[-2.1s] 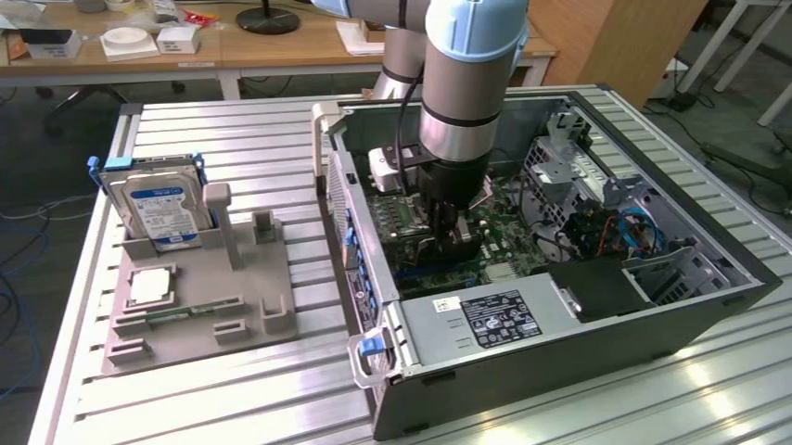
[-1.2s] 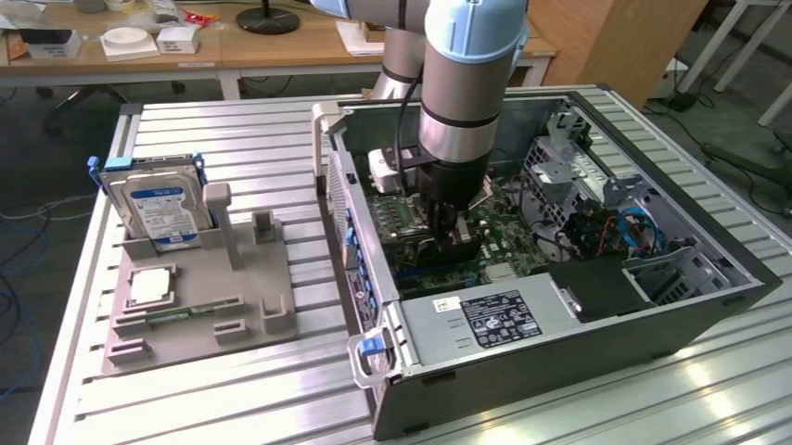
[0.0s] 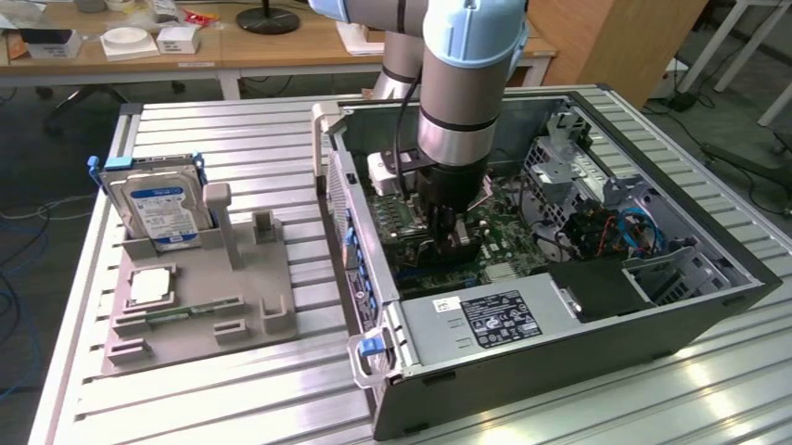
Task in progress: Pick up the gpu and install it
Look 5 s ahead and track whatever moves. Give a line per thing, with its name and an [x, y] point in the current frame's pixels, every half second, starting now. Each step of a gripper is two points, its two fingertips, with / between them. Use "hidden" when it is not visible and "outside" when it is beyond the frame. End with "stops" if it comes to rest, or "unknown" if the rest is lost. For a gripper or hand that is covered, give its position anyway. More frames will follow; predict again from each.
gripper: [433, 250]/[438, 259] [433, 250]/[438, 259] [433, 248]/[437, 258] [434, 240]/[440, 254] [437, 230]/[443, 243] [438, 234]/[441, 239] [440, 236]/[440, 236] stops

